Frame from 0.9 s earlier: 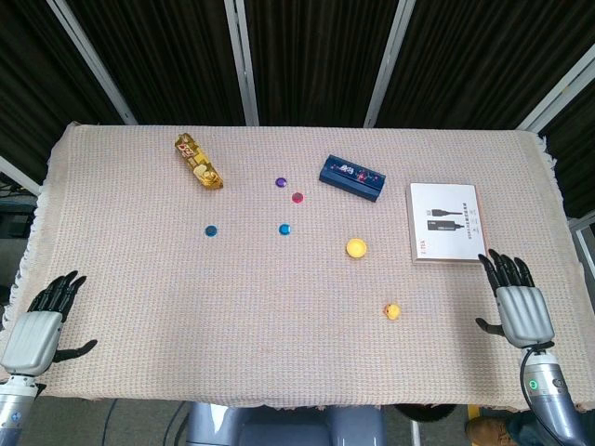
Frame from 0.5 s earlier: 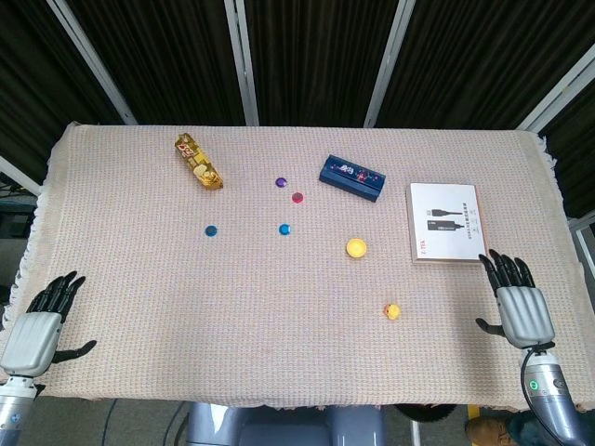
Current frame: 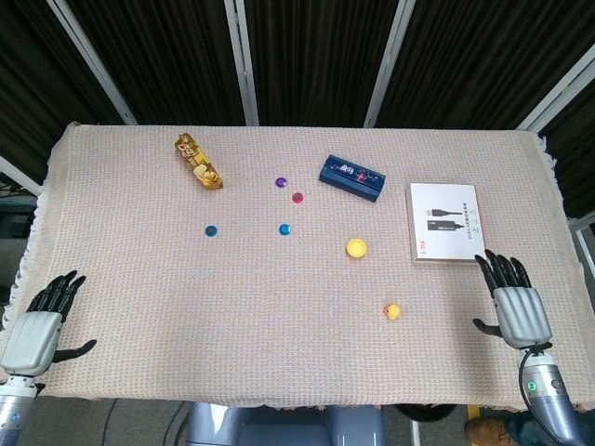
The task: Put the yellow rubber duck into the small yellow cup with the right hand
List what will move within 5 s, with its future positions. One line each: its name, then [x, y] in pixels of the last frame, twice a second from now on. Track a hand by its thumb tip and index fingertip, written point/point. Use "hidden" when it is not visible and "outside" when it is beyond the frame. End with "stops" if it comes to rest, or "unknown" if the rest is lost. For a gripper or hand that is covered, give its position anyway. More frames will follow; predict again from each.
yellow rubber duck: [392, 311] [392, 311] [392, 311] [392, 311] [392, 311] [392, 311] [394, 310] [395, 309] [392, 304] [377, 288] [361, 269]
right robot hand: [473, 320]/[475, 256] [440, 329]/[436, 274] [394, 326]/[389, 285] [379, 324]/[376, 296] [381, 324]/[380, 305] [381, 323]/[380, 305] [388, 319]/[385, 300] [393, 317]/[390, 299] [392, 313]/[388, 295] [377, 297]/[374, 279] [362, 279]/[358, 261]

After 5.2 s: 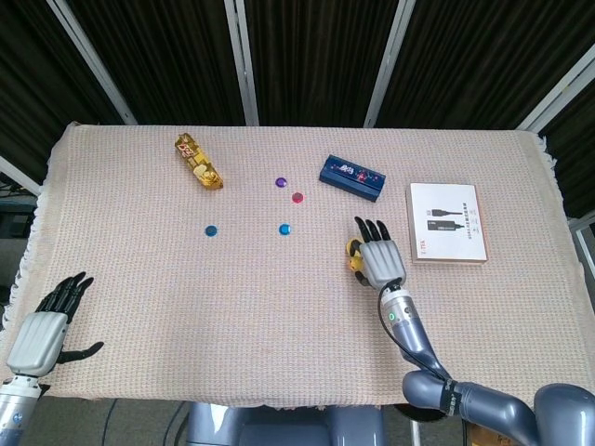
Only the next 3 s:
yellow rubber duck: [356, 263] [355, 253] [358, 248] [356, 246] stops
right robot hand: [357, 272]/[352, 255] [356, 263]/[351, 246] [359, 257]/[355, 240] [357, 255]/[352, 238] [359, 258]/[352, 230] [385, 272]/[375, 224] [417, 284]/[405, 224]

